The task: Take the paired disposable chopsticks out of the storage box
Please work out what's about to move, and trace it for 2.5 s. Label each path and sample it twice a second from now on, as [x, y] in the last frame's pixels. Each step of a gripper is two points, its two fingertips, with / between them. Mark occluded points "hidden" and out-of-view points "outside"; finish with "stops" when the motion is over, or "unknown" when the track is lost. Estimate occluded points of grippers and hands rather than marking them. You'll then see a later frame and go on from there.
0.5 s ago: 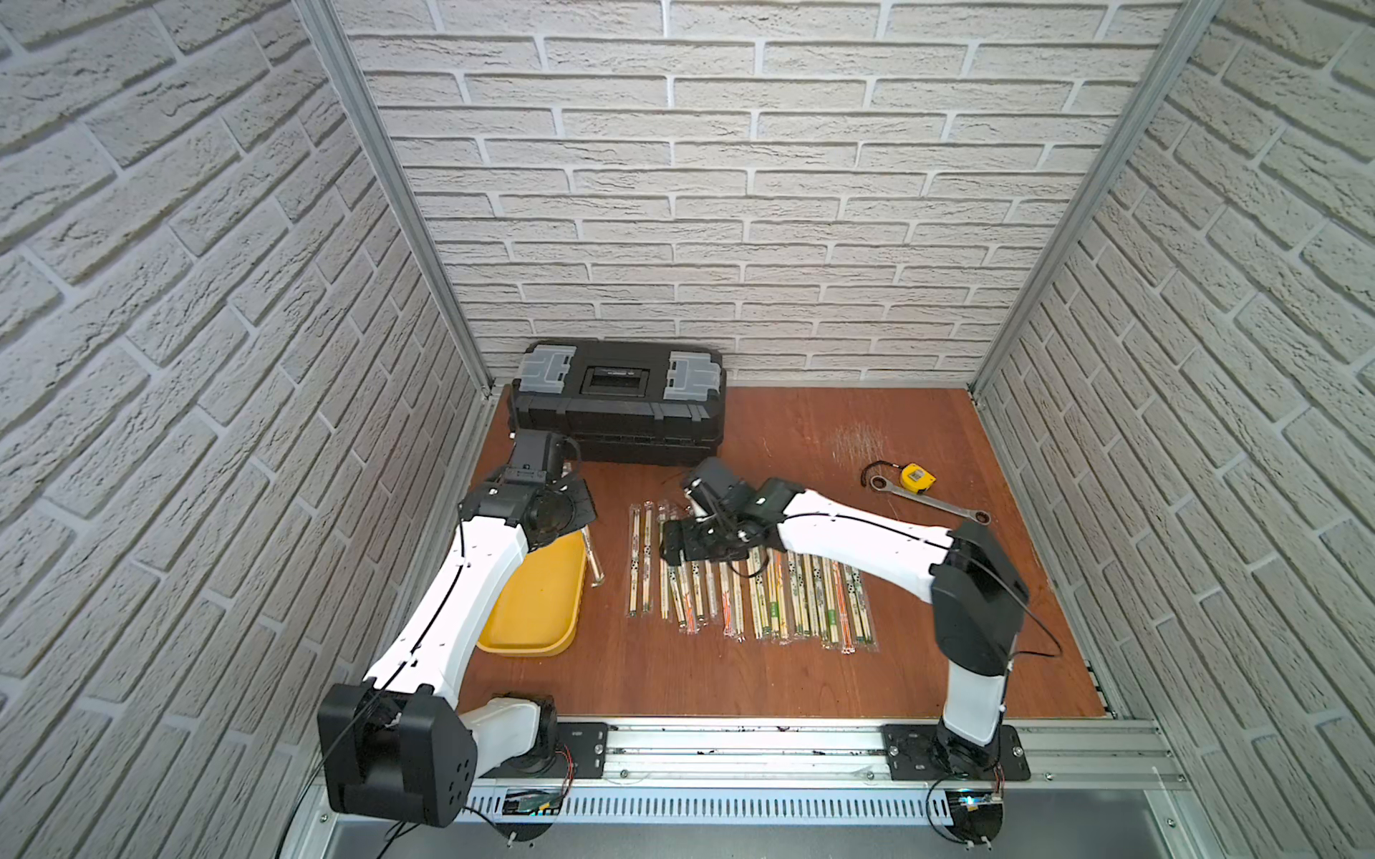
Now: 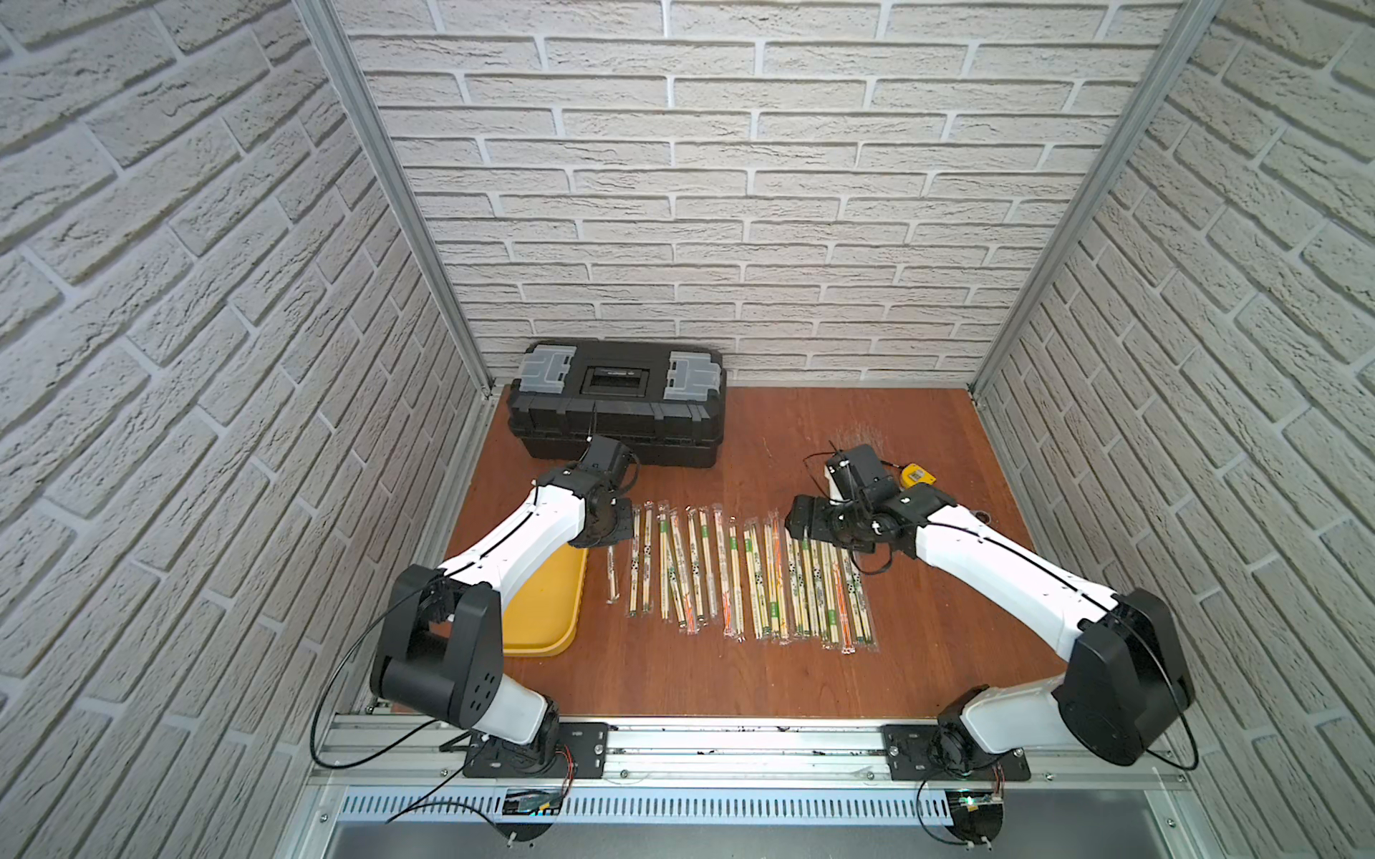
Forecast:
robot's left gripper: [608, 534]/[611, 534] [613, 546]/[623, 545] [587, 503]/[637, 500] [474, 534]/[531, 515] [499, 521]/[552, 509] [508, 502]/[560, 492]
robot's right gripper: [786, 524]/[834, 534] [823, 520]/[873, 534] [848, 505]/[901, 521] [894, 488]/[949, 505] [896, 512]/[949, 523] [872, 501]/[921, 501]

